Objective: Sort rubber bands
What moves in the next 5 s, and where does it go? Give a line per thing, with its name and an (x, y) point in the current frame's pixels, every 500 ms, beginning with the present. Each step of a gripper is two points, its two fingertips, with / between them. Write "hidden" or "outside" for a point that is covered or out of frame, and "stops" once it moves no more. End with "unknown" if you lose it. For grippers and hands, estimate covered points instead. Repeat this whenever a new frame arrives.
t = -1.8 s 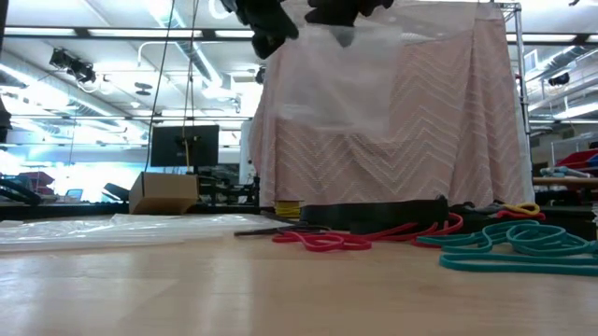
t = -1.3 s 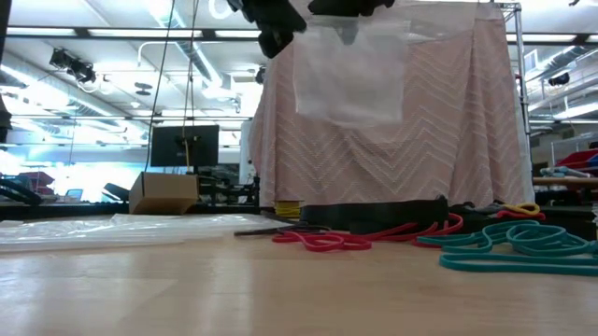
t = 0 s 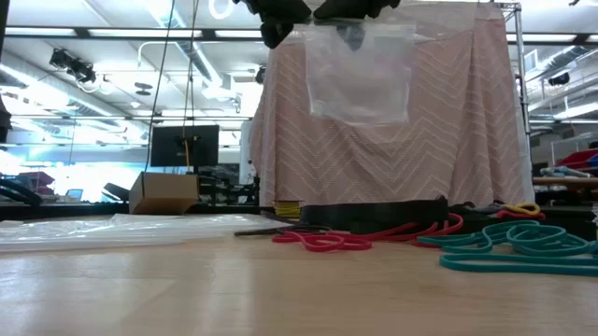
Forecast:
clear plastic zip bag: (360, 75) (359, 72) (357, 71) (360, 72) (357, 75) (338, 80) (308, 75) (288, 67) (279, 63) (271, 59) (278, 61)
robot's left gripper: (310, 20)/(309, 14) (305, 22)/(305, 17) (307, 26)/(306, 21) (311, 27)/(311, 26) (312, 27)/(312, 27) (302, 23)/(302, 23) (273, 1)/(273, 1) (260, 10)/(260, 10) (257, 15)/(257, 14) (272, 15)/(273, 5) (279, 25)/(278, 14)
robot's right gripper: (316, 20)/(316, 20) (314, 17)/(314, 17) (313, 15)/(313, 15) (314, 17)/(314, 17) (320, 25)/(320, 25) (327, 33)/(327, 34) (335, 43)/(335, 44) (333, 42)/(333, 43) (331, 40)/(330, 41) (323, 33)/(323, 33) (322, 29)/(322, 30)

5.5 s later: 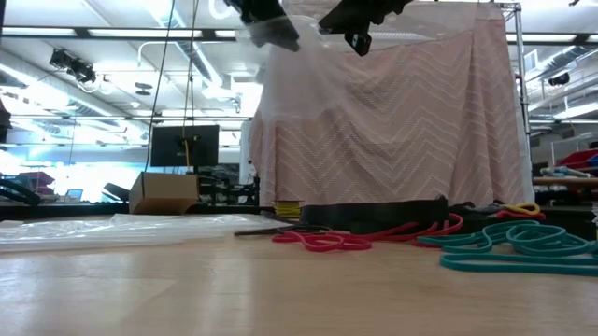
clear plastic zip bag: (292, 67) (292, 71) (291, 52) (306, 26) (306, 22) (311, 20) (316, 15) (315, 17) (306, 168) (299, 211) (299, 211)
robot's left gripper: (298, 48)/(297, 39) (294, 59)/(294, 59) (292, 42)/(292, 42) (310, 16)/(310, 16) (305, 18)/(305, 18) (325, 30)/(325, 30) (320, 28)/(320, 28) (318, 15)/(321, 19) (337, 34)/(347, 33) (282, 86)/(284, 85) (271, 168)/(279, 163)
robot's right gripper: (322, 29)/(322, 30) (320, 33)/(320, 37) outside/(343, 0) outside outside/(350, 10) outside/(348, 13) (346, 1)/(346, 1) (351, 25)/(351, 25) (351, 35)/(351, 35) (374, 88)/(374, 88) (377, 144)/(377, 144)

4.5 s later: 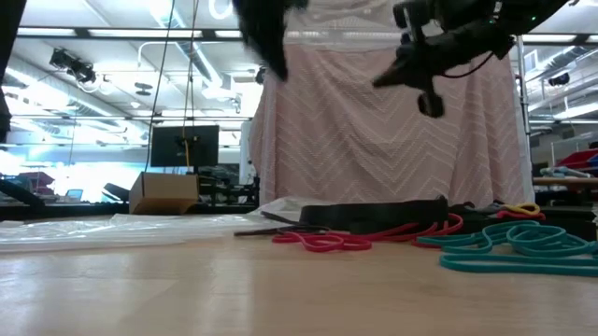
clear plastic zip bag: (299, 211) (299, 211) (299, 211) (299, 211) (298, 194) (296, 165) (303, 92) (315, 6) (314, 2) (315, 3) (321, 10)
robot's left gripper: (282, 86)/(284, 85) (271, 168)/(279, 163) (267, 144)/(278, 129) (270, 120)/(280, 99) (272, 118)/(282, 96) (274, 115)/(284, 93) (281, 47)/(293, 28) (293, 34)/(299, 9) (302, 7)/outside outside outside
robot's right gripper: (374, 88)/(374, 88) (377, 144)/(377, 144) (348, 168)/(355, 184) (333, 172)/(339, 182) (323, 196)/(329, 206) (332, 181)/(332, 181) (332, 58)/(332, 58) outside outside outside outside

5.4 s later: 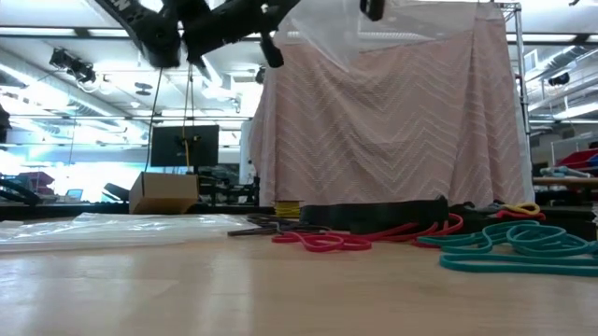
clear plastic zip bag: (327, 17) (341, 21) (337, 26) (307, 34) (307, 32) (312, 24) (327, 65) (340, 90) (343, 82) (333, 68) (322, 66)
robot's left gripper: outside outside outside outside outside outside outside (292, 32)/(293, 0) (316, 23)/outside (322, 11)/outside (317, 5)/(317, 4)
robot's right gripper: outside outside outside/(365, 5) outside/(312, 4) (300, 9)/(283, 32) outside/(287, 6) (321, 20)/(321, 20) (349, 56)/(349, 56) (330, 24)/(330, 24) (325, 19)/(325, 19) (321, 7)/(321, 10)

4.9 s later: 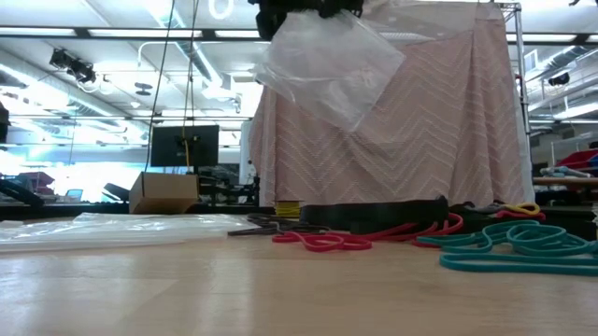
clear plastic zip bag: (329, 67) (293, 62) (275, 49) (270, 39) (263, 24) (237, 7) (234, 3) stops
robot's left gripper: (320, 9)/(320, 9) (290, 8)/(290, 7) outside outside outside outside (278, 5)/(278, 5) (285, 16)/(285, 16) stops
robot's right gripper: (322, 16)/(322, 16) outside/(316, 7) (311, 1)/(311, 1) (302, 13)/(302, 13) outside outside/(277, 21) outside/(249, 16) outside/(249, 22) stops

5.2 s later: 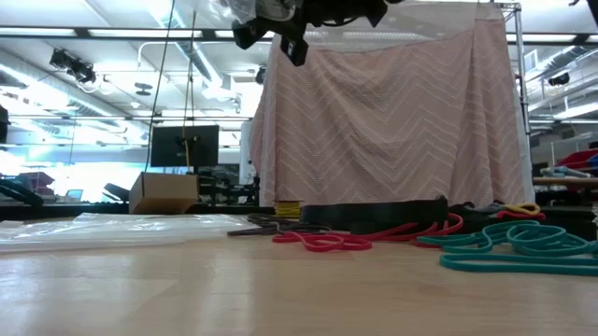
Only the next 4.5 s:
clear plastic zip bag: (235, 2) (235, 30) (234, 58) (240, 53) (248, 39) (254, 32) (251, 49) (249, 67) (257, 70) (267, 68)
robot's left gripper: (287, 12)/(287, 12) (267, 21)/(267, 21) (253, 12)/(253, 12) (255, 11)/(255, 11) outside outside (251, 22)/(251, 22) (250, 24)/(250, 24) (250, 23)/(250, 23) (255, 18)/(255, 18)
robot's right gripper: outside/(250, 21) (268, 15)/(267, 40) outside/(291, 19) outside/(349, 16) (373, 40)/(372, 62) (396, 119)/(403, 135) (389, 141)/(400, 153) (403, 178)/(415, 188) (428, 220)/(436, 223) (376, 98)/(376, 98)

